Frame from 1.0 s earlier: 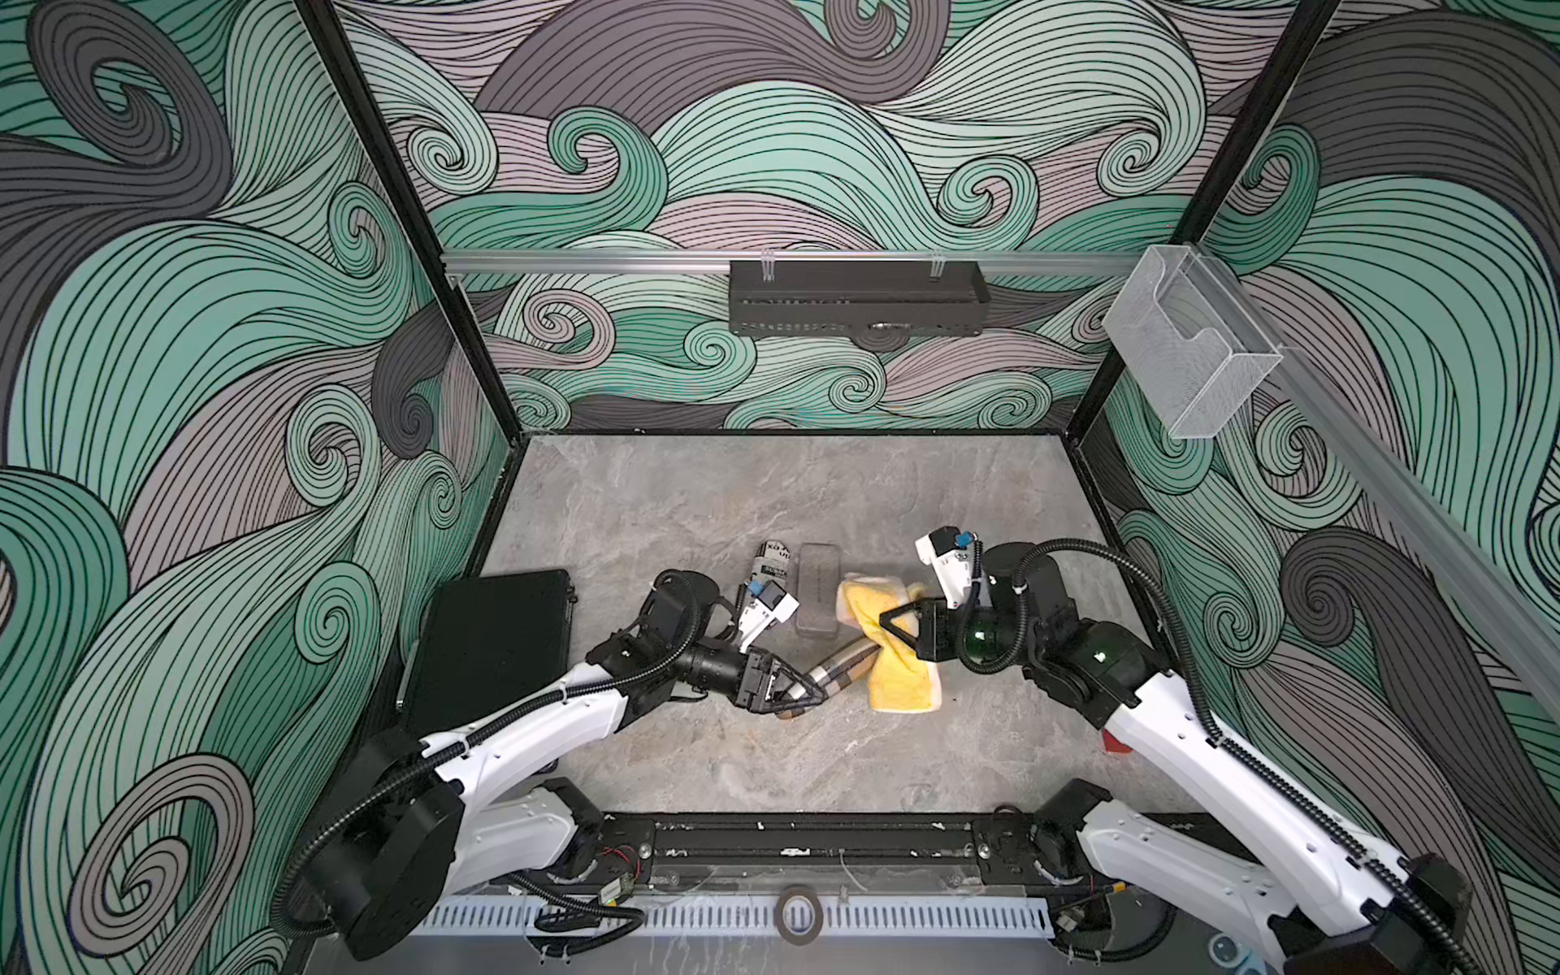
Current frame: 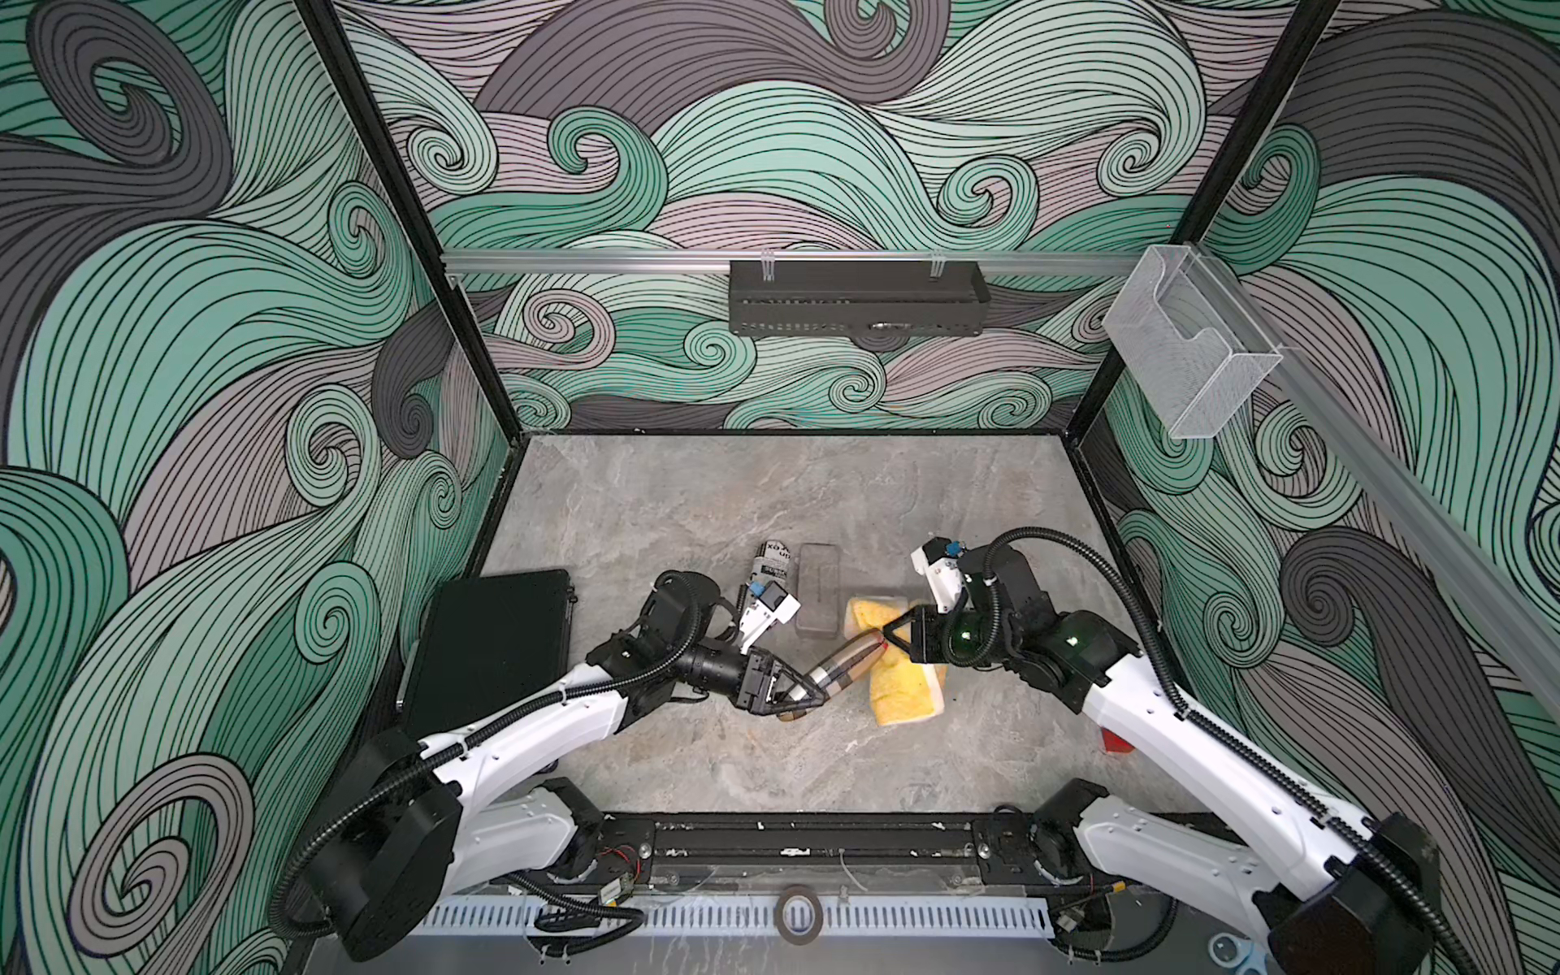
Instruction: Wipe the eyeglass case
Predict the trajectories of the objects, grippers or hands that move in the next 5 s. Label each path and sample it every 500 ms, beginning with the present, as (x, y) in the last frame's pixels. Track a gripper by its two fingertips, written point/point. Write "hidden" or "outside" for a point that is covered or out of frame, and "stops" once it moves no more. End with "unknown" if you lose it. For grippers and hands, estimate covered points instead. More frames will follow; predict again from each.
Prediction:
brown plaid eyeglass case: (831, 670) (847, 663) (841, 674) (831, 678) (816, 681) (808, 682) (807, 681) (807, 680) (806, 680) (800, 681) (790, 682)
yellow cloth: (897, 661) (953, 659) (916, 631) (869, 628) (860, 642) (836, 648) (847, 650) (865, 650) (853, 648) (832, 651) (856, 657)
robot's left gripper: (810, 694)/(821, 702) (810, 673)/(829, 685) (799, 682)/(824, 711) (798, 674)/(819, 710) (806, 672)/(822, 709) (804, 673)/(820, 711) (801, 674)/(817, 711) stops
robot's right gripper: (887, 631)/(892, 631) (947, 641)/(954, 641) (903, 596)/(909, 595) (856, 597)/(861, 595) (823, 630)/(828, 628) (844, 633)/(849, 630) (834, 643)/(839, 640) (807, 656)/(811, 652) (847, 633)/(852, 630) (825, 645)/(830, 642) (817, 649)/(821, 647)

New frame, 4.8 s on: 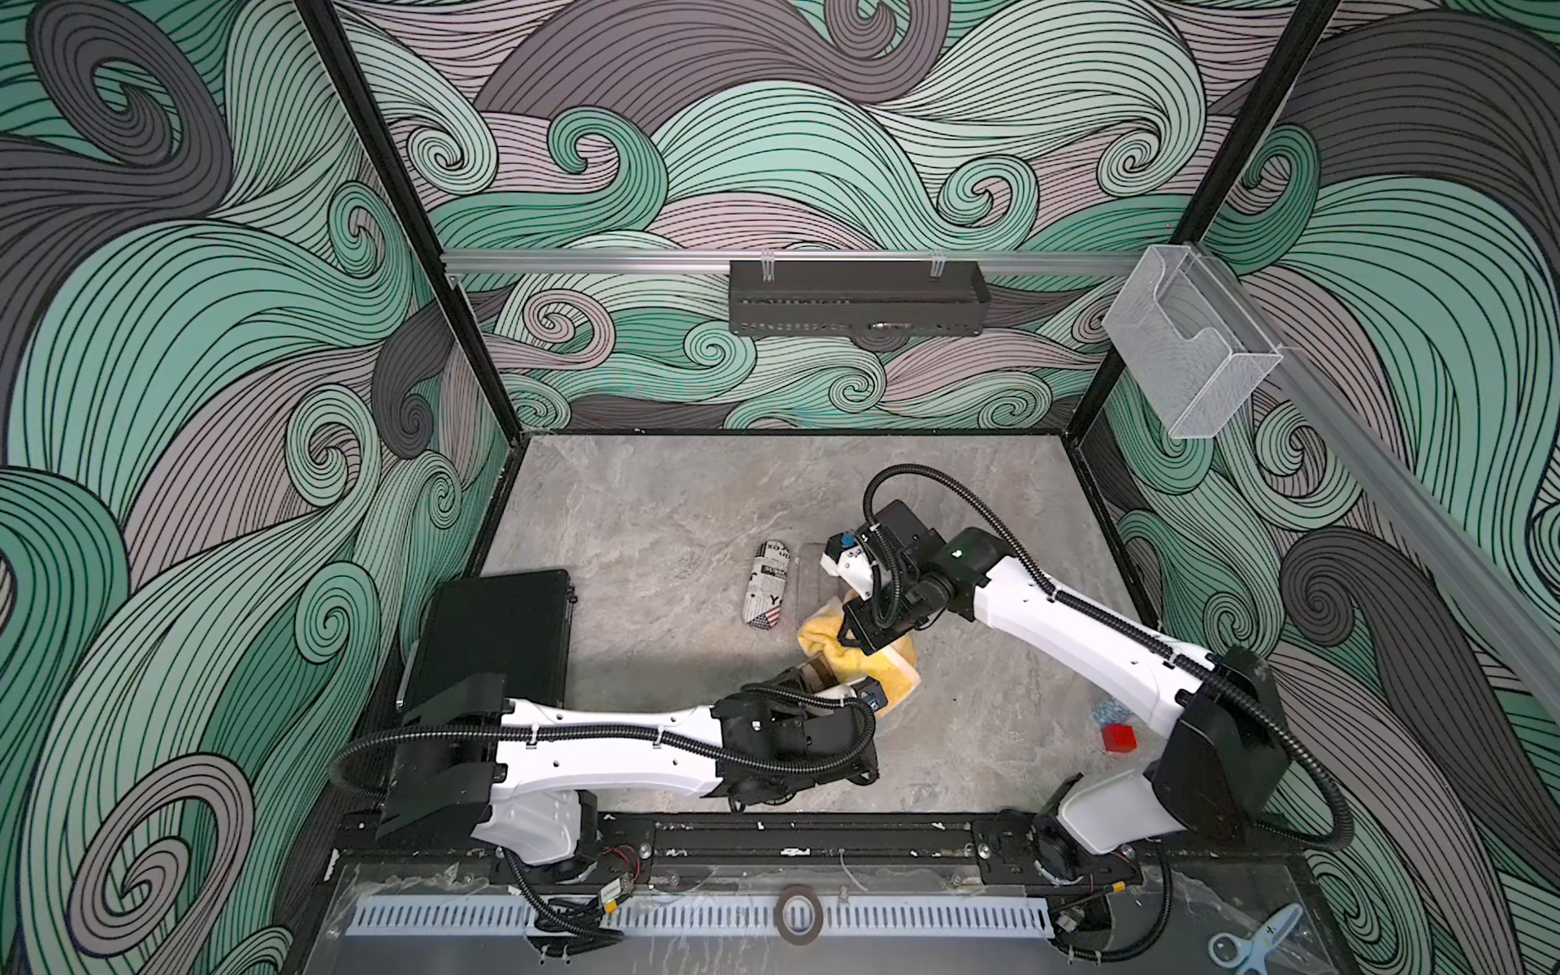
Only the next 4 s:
brown plaid eyeglass case: (795, 682) (782, 680) (752, 612) (700, 612) stops
yellow cloth: (858, 656) (853, 658) (936, 633) (948, 619) (936, 624) (934, 651) stops
robot's left gripper: (792, 672)/(808, 709) (785, 667)/(803, 702) (720, 623)/(752, 645) (669, 618)/(704, 623) (684, 616)/(717, 618) (681, 622)/(724, 622) (645, 596)/(705, 587) (587, 577)/(648, 562) (573, 575)/(634, 569)
robot's right gripper: (843, 641)/(848, 638) (839, 644)/(845, 641) (935, 600)/(942, 598) (946, 600)/(953, 599) (934, 605)/(941, 604) (925, 632)/(936, 633) (916, 597)/(975, 598) (965, 559)/(1033, 567) (985, 557)/(1051, 564)

